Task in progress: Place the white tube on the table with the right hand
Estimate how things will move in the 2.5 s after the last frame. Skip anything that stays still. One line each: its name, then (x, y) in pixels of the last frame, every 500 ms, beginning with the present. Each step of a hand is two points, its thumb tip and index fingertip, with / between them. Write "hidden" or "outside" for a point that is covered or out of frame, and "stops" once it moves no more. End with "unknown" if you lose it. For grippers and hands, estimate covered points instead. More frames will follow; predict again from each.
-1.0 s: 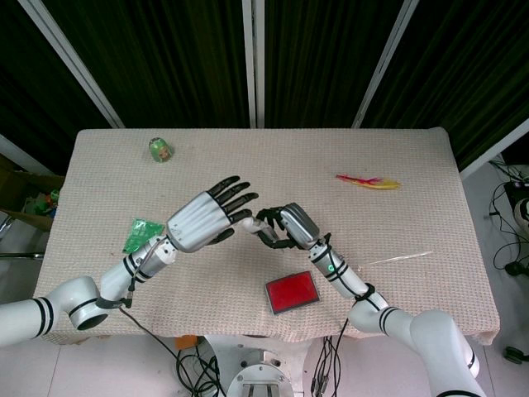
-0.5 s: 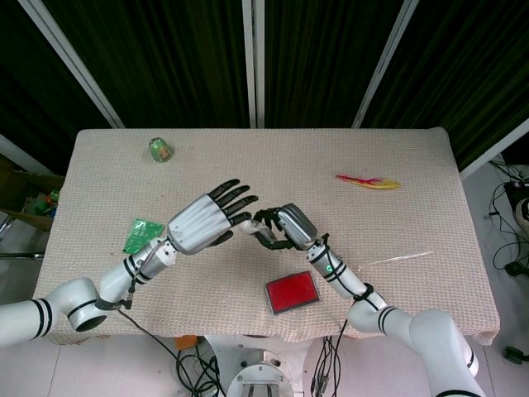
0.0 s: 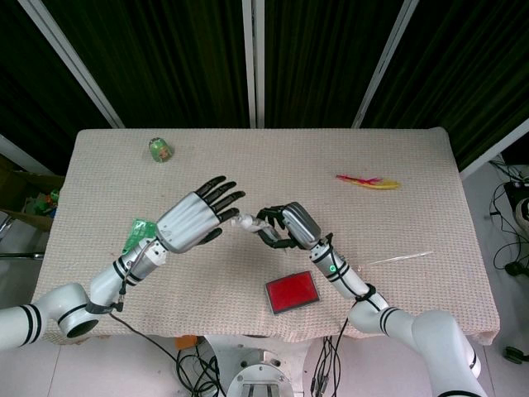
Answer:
white tube: (260, 227) (260, 222) (262, 221) (271, 222) (279, 223) (281, 225)
left robot hand: (222, 230)/(238, 212) (214, 233)/(230, 215) (215, 233)/(230, 214) (194, 226)/(205, 203) (149, 223)/(154, 196) (113, 226)/(114, 197)
right robot hand: (260, 232)/(258, 218) (262, 227)/(261, 213) (265, 226)/(263, 213) (273, 224)/(270, 211) (295, 222)/(288, 198) (320, 218)/(309, 178)

